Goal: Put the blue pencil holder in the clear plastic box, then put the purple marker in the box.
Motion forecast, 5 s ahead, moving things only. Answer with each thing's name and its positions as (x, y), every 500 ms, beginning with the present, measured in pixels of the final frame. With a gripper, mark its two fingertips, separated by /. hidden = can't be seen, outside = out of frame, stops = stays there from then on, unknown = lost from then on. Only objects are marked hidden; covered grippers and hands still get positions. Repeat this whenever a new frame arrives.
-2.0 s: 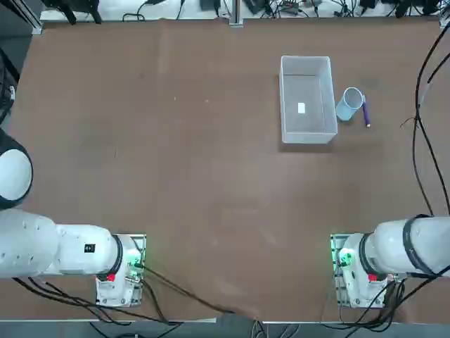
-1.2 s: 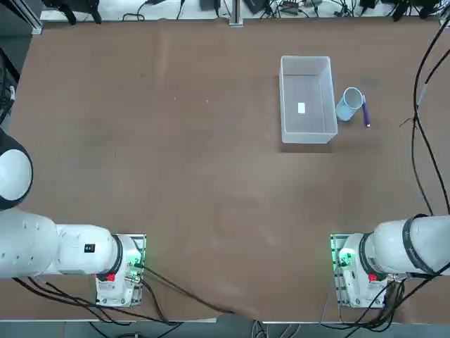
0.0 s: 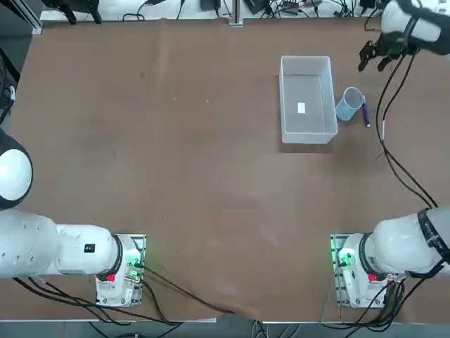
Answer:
blue pencil holder: (349, 104) (349, 104) (349, 104) (349, 104) (353, 96) (357, 77) (341, 68) (311, 75) (300, 84) (295, 91) (294, 93)
right gripper: (360, 70)/(380, 70) (354, 89)/(372, 90) (353, 98)/(368, 99) (355, 101)/(363, 102) (360, 95)/(363, 96) (365, 76)/(367, 77) (348, 67)/(351, 68) (318, 75)/(321, 76) (306, 84)/(310, 85) (301, 90)/(304, 91) (300, 92)/(304, 94)

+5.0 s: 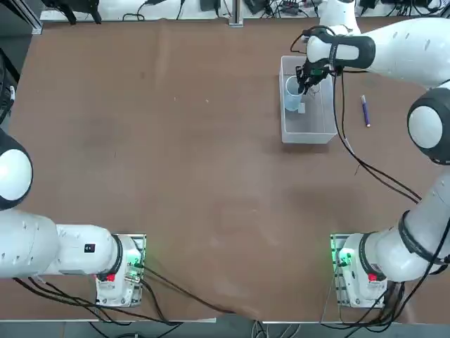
right gripper: (300, 92)/(304, 94) (300, 92)/(304, 94) (298, 94)/(305, 95) (310, 77)/(323, 80) (323, 61)/(341, 64) (349, 66)/(368, 68) (358, 84)/(375, 86) (359, 100)/(375, 101) (361, 107)/(375, 108) (361, 110)/(372, 111) (362, 111)/(369, 111)

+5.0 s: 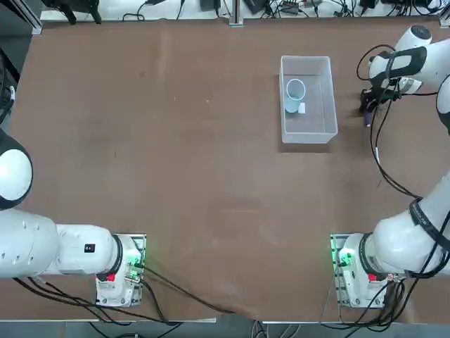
purple marker: (366, 111) (366, 111) (370, 104) (376, 77) (349, 67) (322, 77) (316, 90) (315, 99) (314, 106) stops
right gripper: (362, 111)/(369, 111) (364, 111)/(368, 111) (367, 104)/(371, 104) (373, 77)/(378, 77) (347, 67)/(352, 68) (320, 77)/(325, 77) (314, 90)/(319, 90) (312, 98)/(318, 98) (311, 106)/(317, 106) stops

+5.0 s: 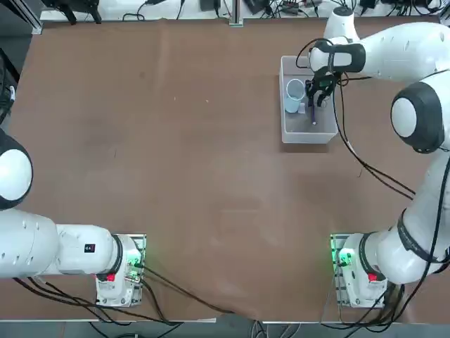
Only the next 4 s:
right gripper: (310, 106)/(319, 106) (309, 98)/(321, 98) (311, 86)/(323, 87) (326, 57)/(342, 58) (340, 33)/(361, 33) (360, 20)/(384, 19) (375, 15)/(401, 15) (388, 18)/(415, 18) (395, 19)/(422, 20)

